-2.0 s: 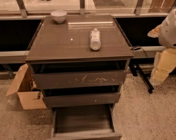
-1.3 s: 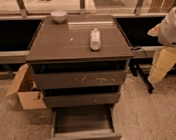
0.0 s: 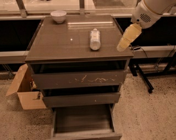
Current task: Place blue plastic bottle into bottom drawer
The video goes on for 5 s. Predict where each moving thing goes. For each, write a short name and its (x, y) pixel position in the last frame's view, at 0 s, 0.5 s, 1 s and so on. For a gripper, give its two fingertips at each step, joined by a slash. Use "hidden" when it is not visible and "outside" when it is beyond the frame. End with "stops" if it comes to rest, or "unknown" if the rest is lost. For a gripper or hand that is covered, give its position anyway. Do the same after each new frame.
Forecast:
clear plastic bottle with blue label: (95, 40) (95, 40) (95, 40) (95, 40) (95, 40) (95, 40) (95, 40) (95, 40) (95, 40) (97, 38) (98, 37)
robot gripper with yellow fingers: (120, 49)/(132, 22) (111, 44)/(128, 21) (100, 37)/(123, 24) (92, 34)/(118, 27) (89, 35)/(116, 29) (87, 35)/(115, 30) (85, 36)/(113, 31) (83, 37)/(110, 34) (83, 38)/(107, 37) (87, 38)/(105, 36) (92, 37)/(104, 35)

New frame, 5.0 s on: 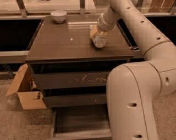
clear plastic bottle with blue label: (98, 37) (102, 32) (101, 30) (98, 28) (95, 33) (91, 42) (89, 45) (86, 62) (85, 78) (85, 82) (84, 92)
robot gripper with yellow fingers: (92, 37)/(104, 35) (96, 33)/(107, 32) (95, 31)/(105, 30) (93, 30)/(103, 28) (90, 38)/(99, 33) (88, 48)/(96, 41) (86, 50)/(93, 43) (85, 68)/(91, 60) (84, 84)/(90, 76) (84, 88)/(89, 80) (83, 98)/(88, 89)

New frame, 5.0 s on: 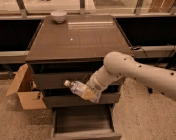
clear plastic bottle with blue label: (84, 92) (84, 99) (84, 107) (85, 113) (87, 115) (89, 118) (92, 121) (93, 120) (95, 119) (97, 118) (98, 118)
robot gripper with yellow fingers: (83, 98)/(88, 89) (83, 105)/(88, 97) (83, 112)/(88, 105) (85, 118)/(89, 111) (87, 121)/(91, 113) (90, 123)/(93, 114) (92, 125)/(95, 117) (93, 125)/(96, 116) (95, 124)/(98, 116) (96, 123)/(100, 115) (97, 122)/(101, 115)

